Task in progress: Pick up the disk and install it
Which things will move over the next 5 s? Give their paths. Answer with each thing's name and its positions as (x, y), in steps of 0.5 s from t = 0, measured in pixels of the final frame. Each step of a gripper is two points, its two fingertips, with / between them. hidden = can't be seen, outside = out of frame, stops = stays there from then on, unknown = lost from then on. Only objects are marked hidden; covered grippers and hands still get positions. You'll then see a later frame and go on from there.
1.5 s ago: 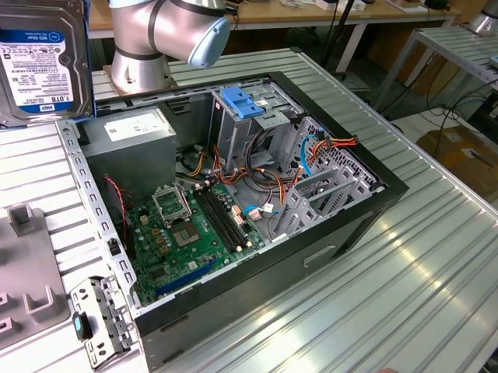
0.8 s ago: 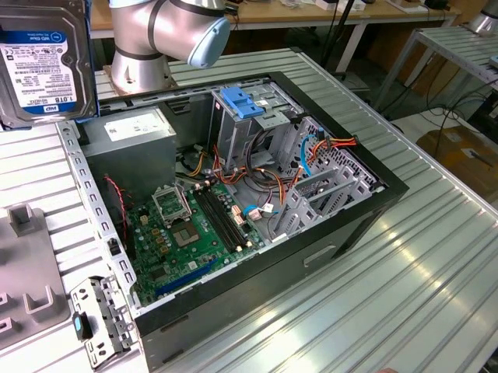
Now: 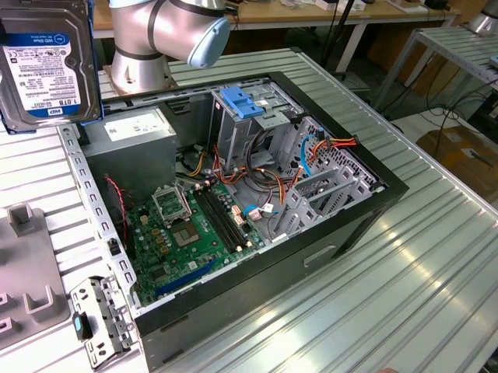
hard disk in blue caddy: (43, 59) (46, 58) (49, 58) (52, 57) (71, 55) (89, 54) (110, 53) (120, 58) (129, 63) (137, 68) (144, 72)
gripper: outside outside outside/(1, 48) (7, 35)/(11, 48) (30, 34)/(34, 46) (54, 33)/(59, 45) (76, 32)/(82, 44) (90, 33)/(96, 44) (97, 40)/(103, 51) (109, 51)/(116, 63) (119, 58)/(127, 70)

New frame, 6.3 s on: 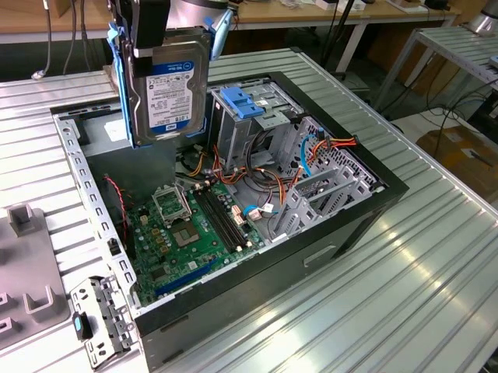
hard disk in blue caddy: (164, 84) (165, 84) (165, 84) (167, 86) (175, 91) (187, 97) (195, 97) (201, 101) (206, 105) (213, 108) (219, 111)
gripper: (137, 64)/(145, 76) (138, 64)/(146, 76) (138, 64)/(147, 76) (140, 65)/(148, 77) (145, 69)/(154, 82) (162, 77)/(172, 90) (169, 77)/(178, 90) (175, 80)/(185, 93) (181, 86)/(191, 100) (188, 92)/(199, 106) (195, 94)/(206, 108)

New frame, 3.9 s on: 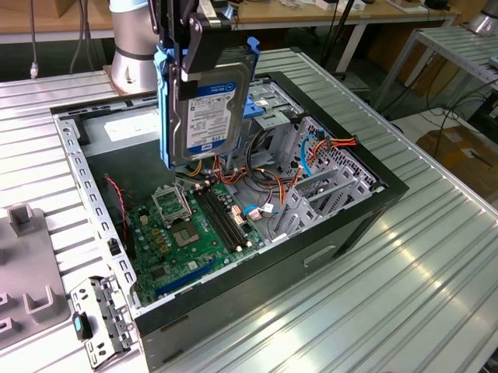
hard disk in blue caddy: (205, 104) (211, 107) (218, 110) (225, 112) (229, 112) (232, 113) (239, 115) (247, 119) (256, 125) (267, 131) (281, 138)
gripper: (180, 85)/(190, 98) (187, 90)/(197, 104) (194, 94)/(205, 108) (201, 93)/(212, 107) (205, 93)/(216, 107) (207, 95)/(218, 109) (214, 97)/(225, 111) (224, 96)/(236, 110) (234, 105)/(246, 119) (245, 117)/(259, 132) (259, 123)/(272, 139)

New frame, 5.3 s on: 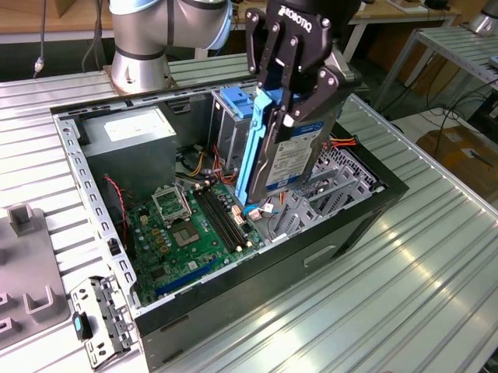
hard disk in blue caddy: (289, 142) (303, 139) (316, 136) (330, 133) (338, 133) (342, 135) (342, 138) (342, 141) (342, 142) (343, 144) (343, 146)
gripper: (267, 123)/(281, 138) (287, 119)/(301, 134) (301, 117)/(315, 131) (321, 112)/(336, 126) (332, 111)/(347, 124) (331, 115)/(347, 127) (331, 118)/(346, 131) (332, 119)/(347, 131) (333, 120)/(347, 133) (335, 123)/(349, 136) (334, 125)/(348, 138)

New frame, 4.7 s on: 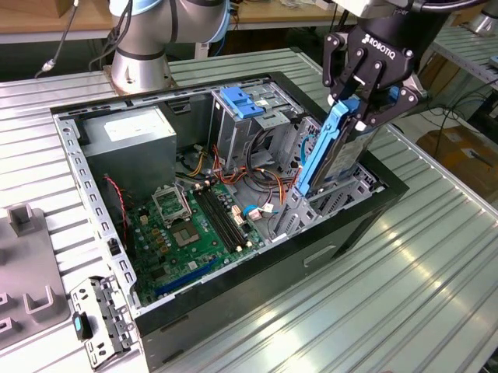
hard disk in blue caddy: (343, 145) (342, 147) (342, 148) (338, 154) (333, 163) (327, 175) (320, 188) (314, 200) stops
gripper: (334, 124)/(348, 137) (333, 126)/(347, 139) (333, 126)/(347, 139) (333, 126)/(347, 139) (330, 126)/(348, 143) (329, 135)/(343, 148) (332, 146)/(336, 150) (331, 153)/(332, 154) stops

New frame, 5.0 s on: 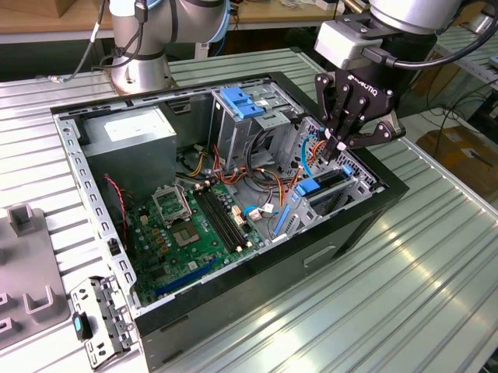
gripper: (332, 154)/(332, 154) (332, 154)/(333, 155) (331, 156)/(331, 157) (327, 162)/(328, 162) (325, 165)/(325, 165) (325, 165)/(325, 165) (325, 165)/(325, 166) (327, 164)/(328, 165) (333, 163)/(333, 163) (334, 160)/(334, 160) (337, 156)/(337, 157)

